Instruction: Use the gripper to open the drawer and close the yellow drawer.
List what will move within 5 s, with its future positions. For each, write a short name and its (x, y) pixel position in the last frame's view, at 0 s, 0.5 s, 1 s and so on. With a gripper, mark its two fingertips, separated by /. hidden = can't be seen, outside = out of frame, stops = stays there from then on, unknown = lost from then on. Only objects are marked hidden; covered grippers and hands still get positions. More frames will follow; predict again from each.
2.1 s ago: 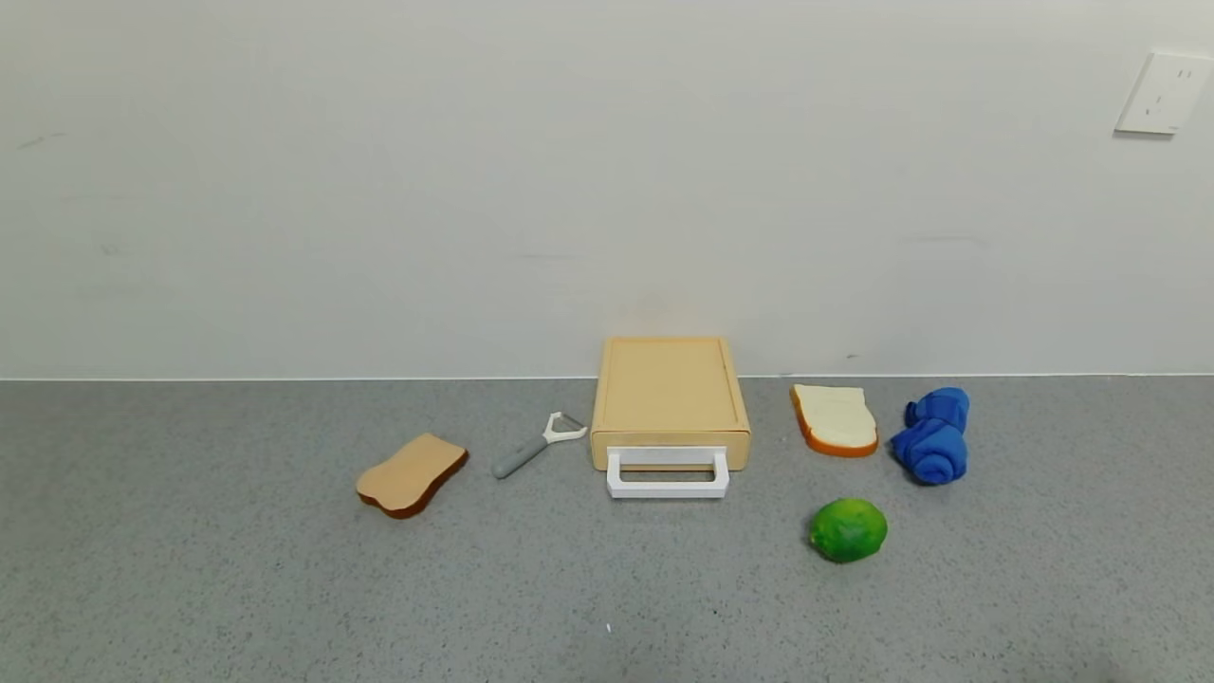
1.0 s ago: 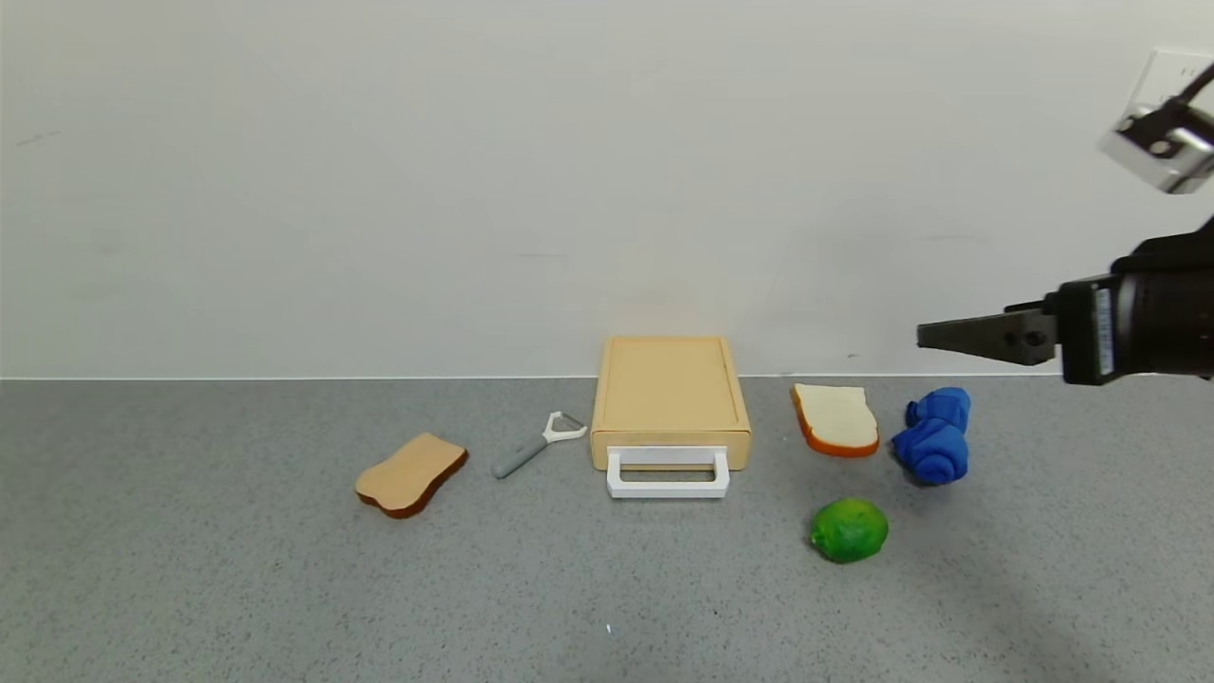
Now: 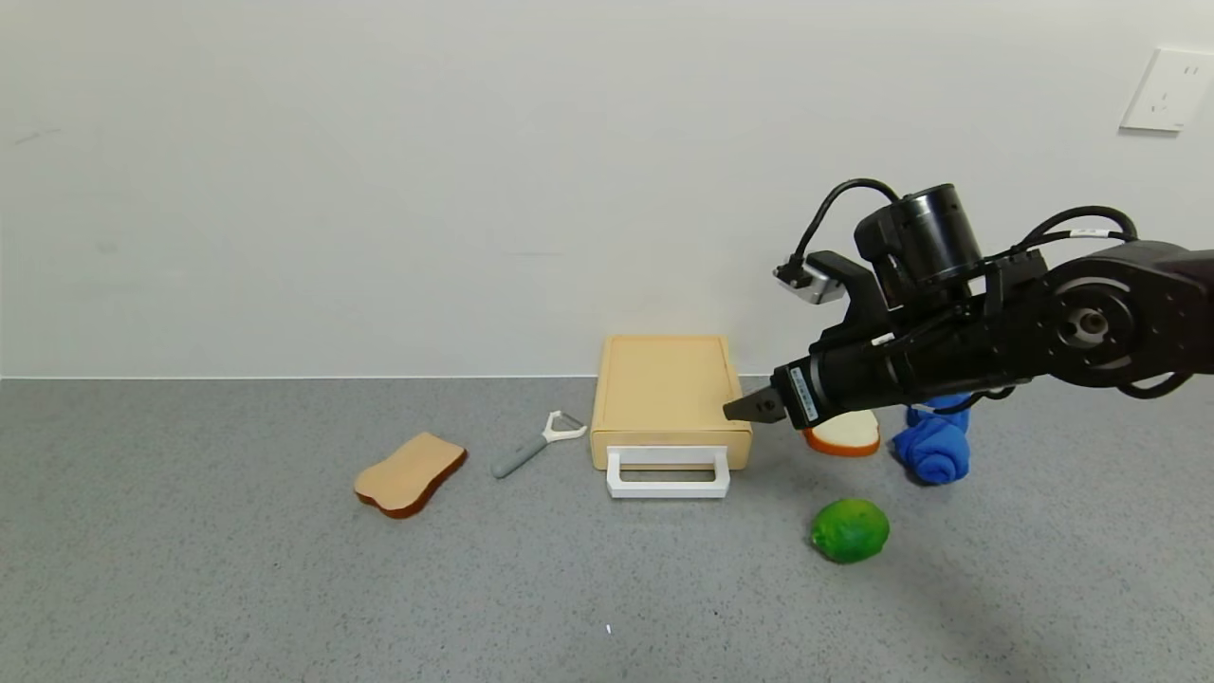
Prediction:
robot's right gripper: (727, 414)/(795, 386) (729, 432)/(756, 414) (720, 432)/(723, 429) (677, 450)/(680, 447) (648, 465)/(651, 463) (636, 468)/(638, 465) (633, 465)/(636, 463) (632, 470)/(634, 468) (631, 479)/(634, 476) (632, 496)/(634, 494) (636, 515)/(639, 513)

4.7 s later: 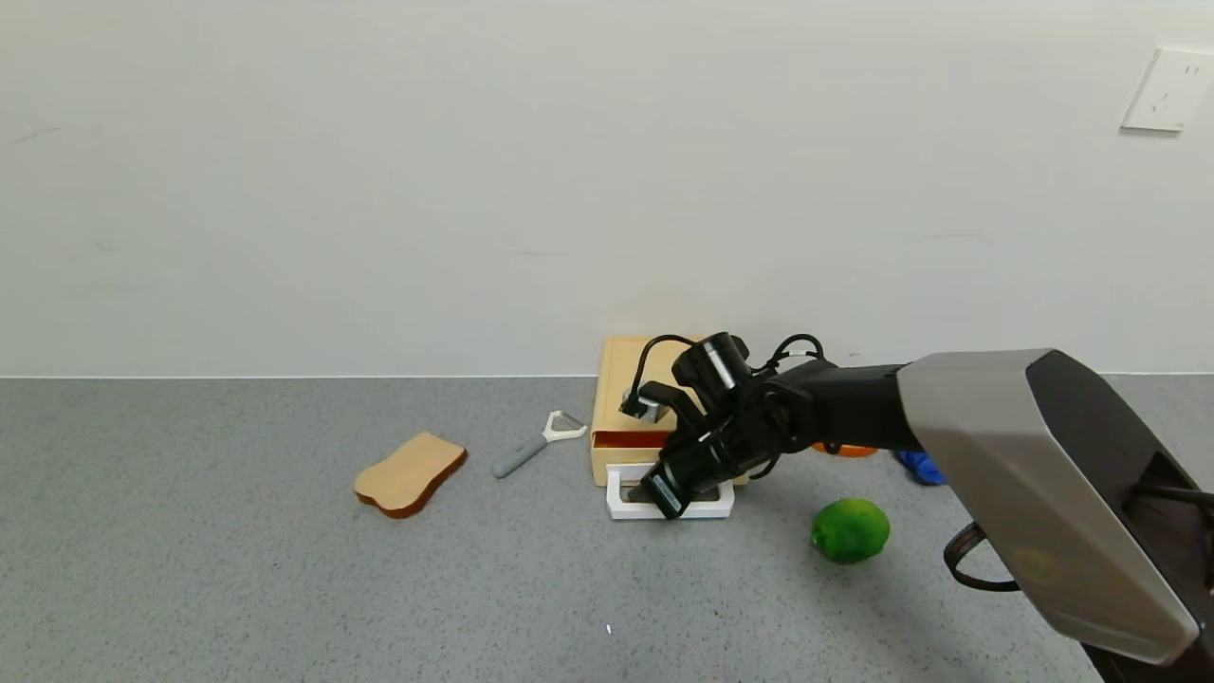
yellow drawer with white handle: (670, 431) (671, 443) (673, 453) (674, 464) (675, 477) (676, 491) (677, 506) (679, 513) stops
robot's right gripper: (633, 504)/(635, 501) (638, 524)/(641, 521) (642, 540)/(645, 537) (644, 560)/(647, 557) (645, 574)/(648, 571) (645, 589)/(648, 585) (647, 606)/(650, 602) (648, 618)/(651, 614) (643, 618)/(646, 614) (655, 591)/(658, 588) (751, 545)/(754, 541)

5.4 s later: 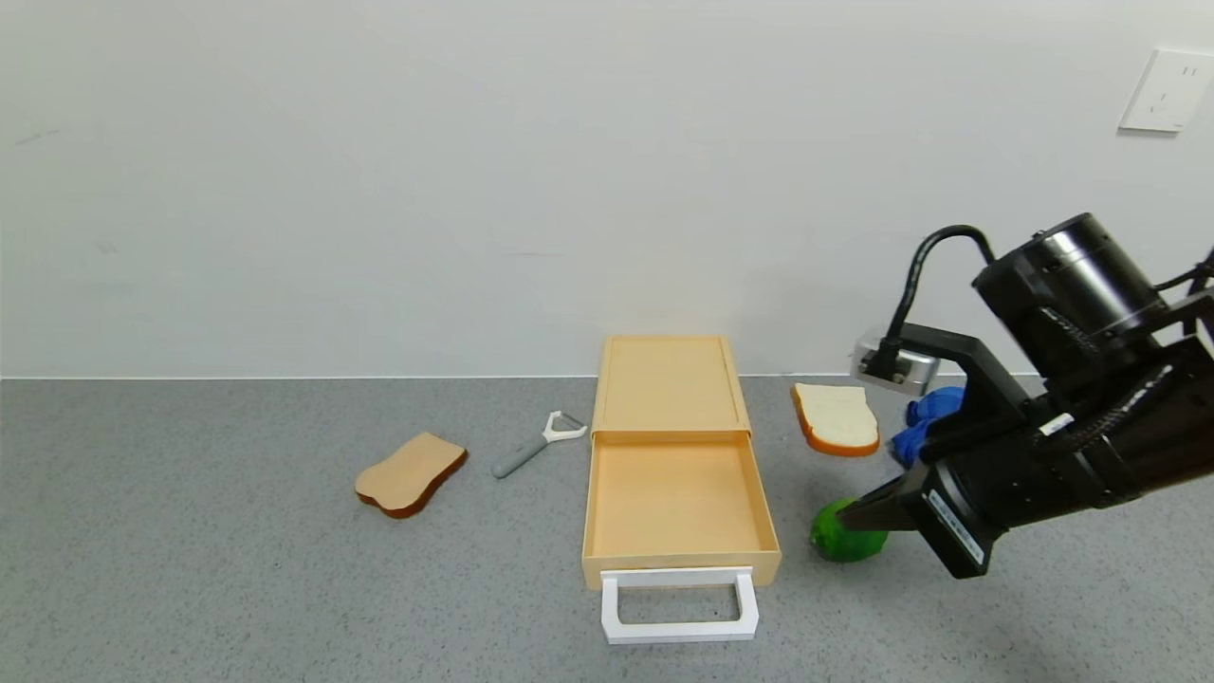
robot's right gripper: (848, 526)/(851, 521) (902, 535)/(905, 531) (899, 545)/(902, 541) (808, 549)/(813, 546) (745, 610)/(750, 607) (704, 666)/(709, 663) (685, 676)/(690, 673) (683, 674)/(689, 672) (682, 658)/(687, 656) (681, 641)/(686, 639) (679, 623)/(684, 621)

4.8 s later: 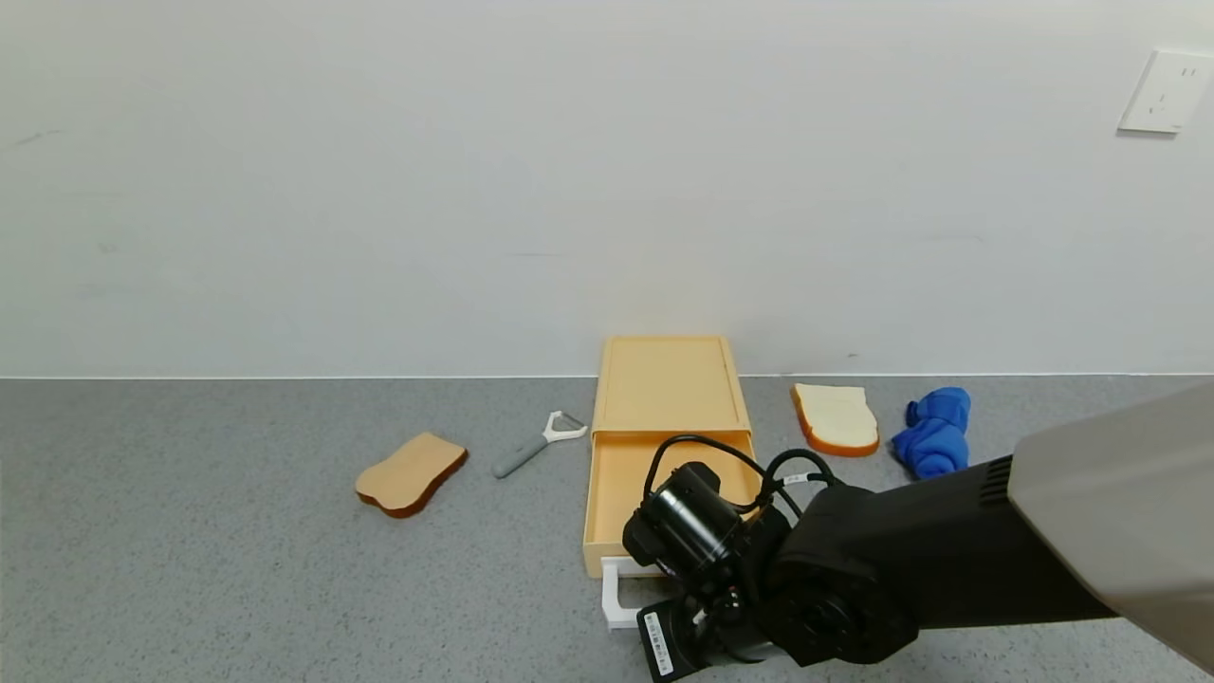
yellow drawer with white handle: (677, 508) (675, 496) (673, 478) (672, 459) (671, 440) (670, 421) stops
robot's right gripper: (680, 630)/(685, 628) (678, 614)/(683, 613) (672, 590)/(677, 589) (671, 564)/(676, 562) (668, 535)/(673, 534) (667, 506)/(672, 505) (666, 503)/(671, 502) (668, 505)/(672, 504) (694, 512)/(698, 510) (774, 501)/(779, 498) (809, 493)/(824, 485)

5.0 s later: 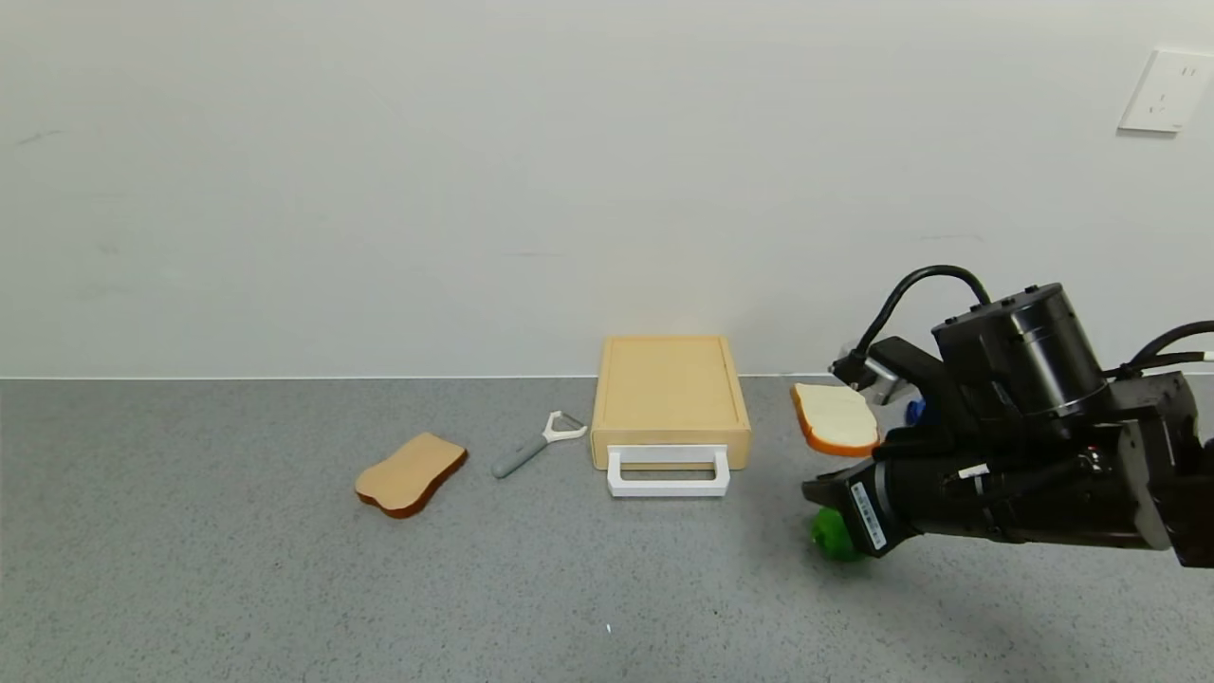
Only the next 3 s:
robot's right gripper: (809, 493)/(824, 485) (837, 534)/(888, 500) (973, 550)/(1048, 508) outside outside outside outside

